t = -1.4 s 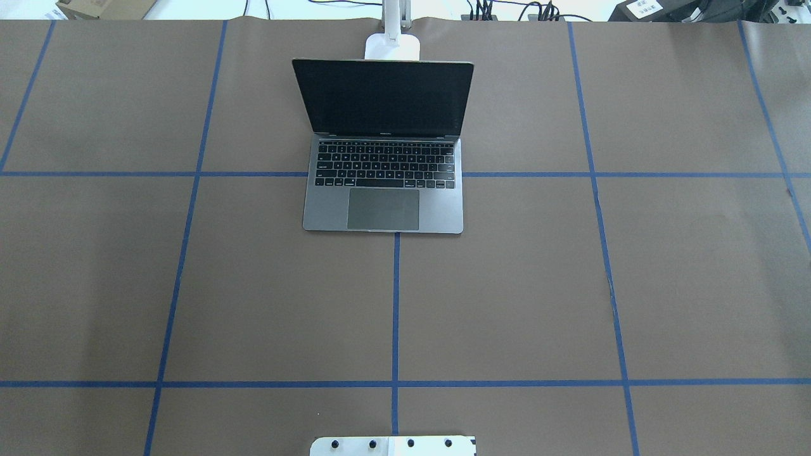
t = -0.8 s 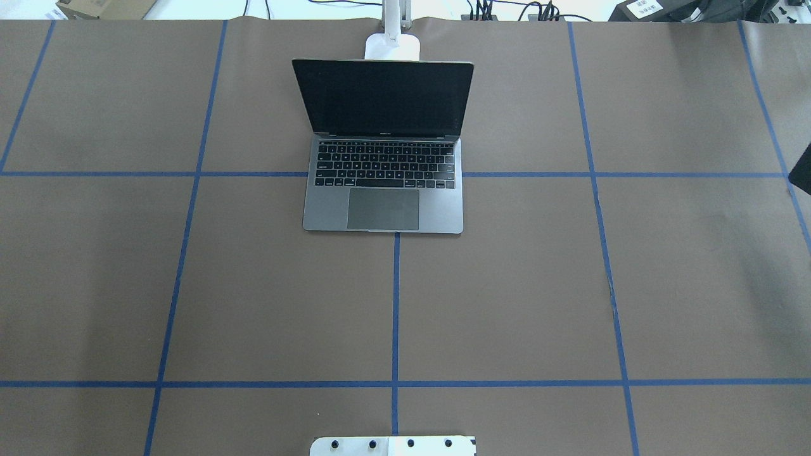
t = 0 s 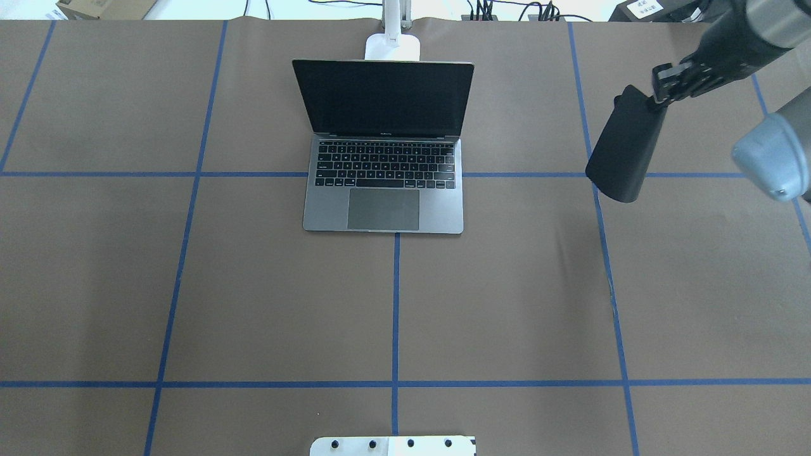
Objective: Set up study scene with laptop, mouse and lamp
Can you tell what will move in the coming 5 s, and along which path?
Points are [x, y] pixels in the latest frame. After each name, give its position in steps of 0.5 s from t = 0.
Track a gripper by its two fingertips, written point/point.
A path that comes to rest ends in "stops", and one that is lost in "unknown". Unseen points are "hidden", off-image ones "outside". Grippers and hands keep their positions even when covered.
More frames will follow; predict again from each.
black mouse pad: [626, 144] [609, 164] [591, 183] [567, 195] [537, 194] [535, 194] [537, 198] [540, 201] [546, 200] [551, 198] [555, 192]
robot's right gripper: [657, 104]/[657, 104] [621, 135]/[622, 135] [597, 161]/[597, 161] [568, 162]/[568, 162] [545, 160]/[545, 160] [542, 161]/[542, 161] [546, 162]/[547, 162] [541, 154]/[541, 154] [541, 149]/[541, 149] [567, 154]/[568, 154] [566, 149]/[566, 149]

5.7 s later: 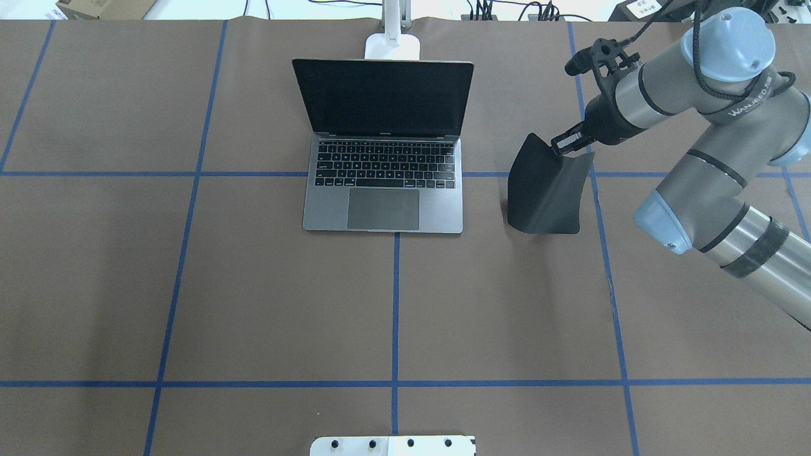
black mouse pad: [547, 187] [544, 190] [540, 192] [532, 195] [534, 199] [560, 204] [534, 209] [510, 212] [514, 204] stops
robot's right gripper: [553, 151]/[553, 151] [555, 161]/[555, 161] [550, 163]/[550, 163] [541, 163]/[541, 163] [545, 172]/[545, 171] [578, 173]/[578, 173] [502, 170]/[502, 170] [506, 172]/[506, 172] [519, 157]/[519, 156] [519, 146]/[528, 142] [535, 140]/[565, 128]

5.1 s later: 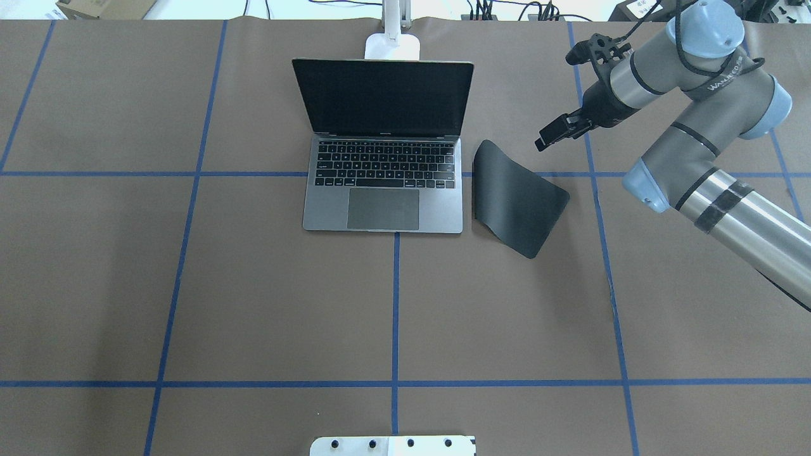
robot's right gripper: [541, 142]/[573, 130] [582, 130]/[617, 123] [651, 109]/[690, 103] [743, 122]/[781, 110] [777, 136]/outside [780, 139]/outside [783, 145]/outside [787, 151]/outside [793, 161]/outside stops

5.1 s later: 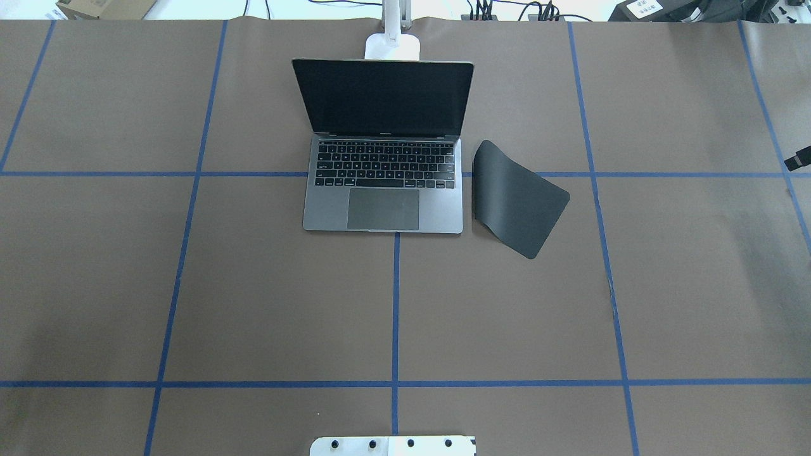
white computer mouse: hidden hidden hidden hidden hidden hidden hidden hidden [1, 446] [53, 429] [113, 402]
robot's left gripper: outside outside outside outside outside outside outside outside outside outside [101, 422]/[134, 423]

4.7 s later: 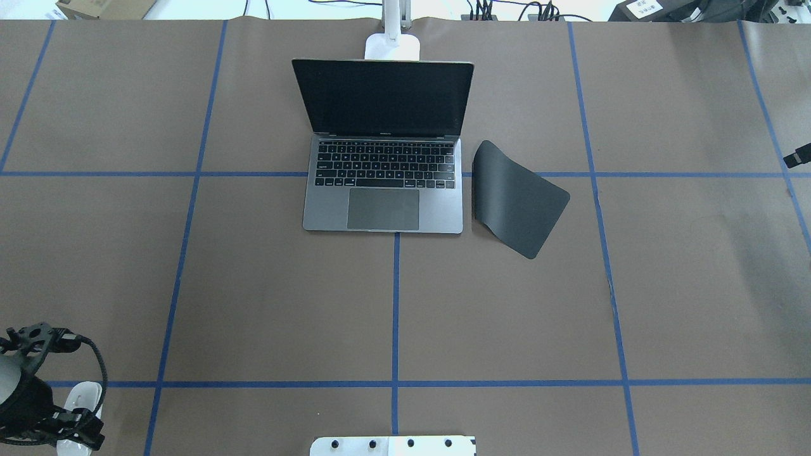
white computer mouse: [80, 421] [145, 383] [224, 335] [297, 294] [335, 272] hidden hidden hidden hidden hidden hidden
robot's left gripper: [68, 441]/[100, 444] [135, 402]/[168, 403] [210, 356]/[244, 355] [289, 309]/[324, 308] [358, 277]/[392, 276] [430, 248]/[464, 246] [464, 227]/[497, 226] [487, 210]/[519, 207] [496, 208]/[527, 206] [515, 227]/[545, 224] [514, 221]/[544, 218]

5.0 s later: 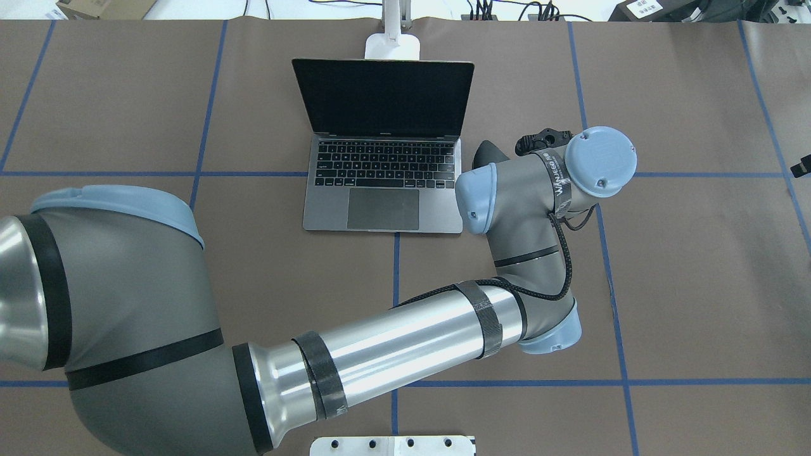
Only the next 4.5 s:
robot's left gripper: [514, 221]/[544, 218] [510, 219]/[544, 214] [508, 217]/[554, 210] [522, 215]/[571, 209] [491, 226]/[545, 222] [313, 215]/[370, 224] [111, 168]/[166, 190] outside outside outside
robot's right gripper: [800, 167]/outside [800, 167]/outside [800, 167]/outside [800, 167]/outside [806, 169]/outside outside outside outside stops

